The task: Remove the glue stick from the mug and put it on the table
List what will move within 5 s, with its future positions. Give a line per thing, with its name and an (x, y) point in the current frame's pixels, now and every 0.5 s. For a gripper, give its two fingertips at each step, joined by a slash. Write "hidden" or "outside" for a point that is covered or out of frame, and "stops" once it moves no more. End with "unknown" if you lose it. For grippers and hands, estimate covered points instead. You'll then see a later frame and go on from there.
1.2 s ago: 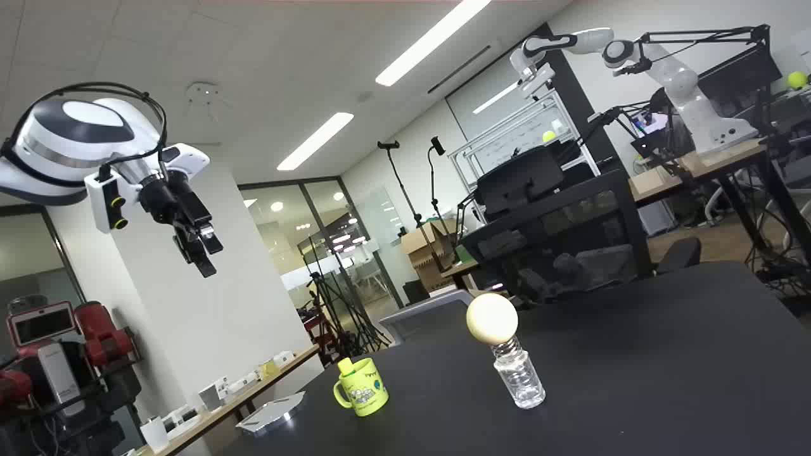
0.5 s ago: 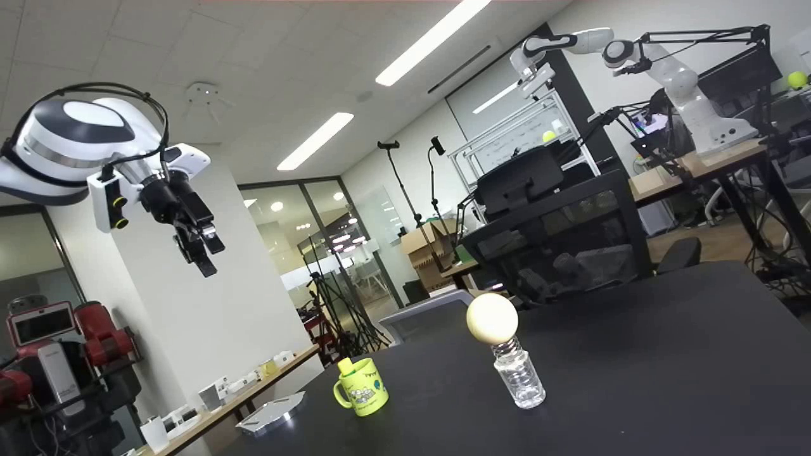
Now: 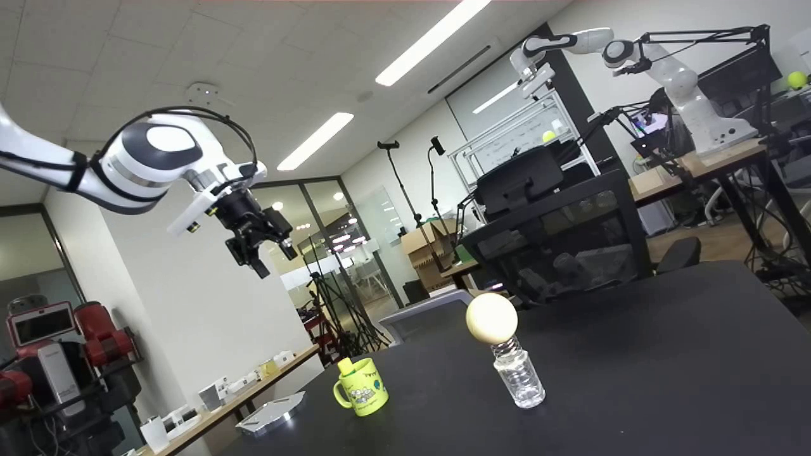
green and yellow glue stick: (355, 383) (355, 383) (355, 383) (355, 383) (355, 383) (355, 383) (354, 383) (352, 380) (335, 362) (300, 341) (279, 345)
black robot gripper: (264, 276)/(293, 257) (275, 291)/(305, 272) (286, 305)/(318, 287) (299, 322)/(332, 304) (316, 348)/(349, 331) (322, 369)/(356, 353) (329, 374)/(356, 361) (335, 371)/(350, 363) (319, 354)/(333, 347) (282, 331)/(295, 323) (257, 335)/(269, 326)

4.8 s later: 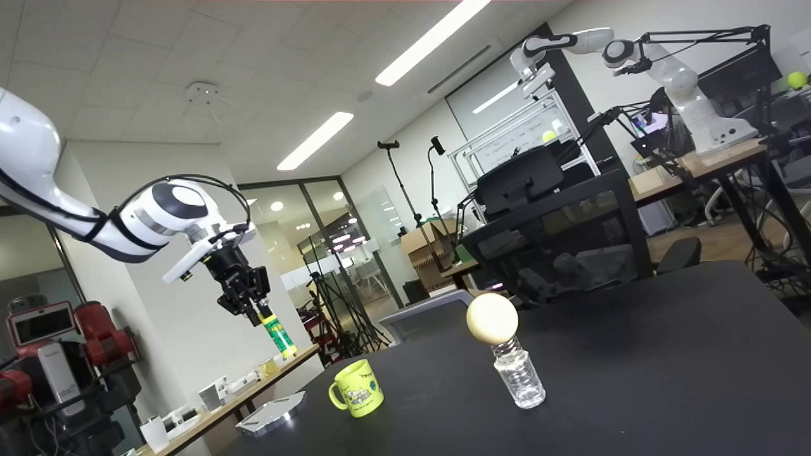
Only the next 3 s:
green and yellow glue stick: (278, 334) (281, 362) (305, 406) (322, 435) (324, 455) (314, 455) (310, 455)
black robot gripper: (257, 324)/(270, 315) (256, 352)/(268, 342) (276, 396)/(287, 386) (296, 425)/(306, 416) (302, 455)/(312, 447) (298, 455)/(313, 455) (305, 455)/(317, 452)

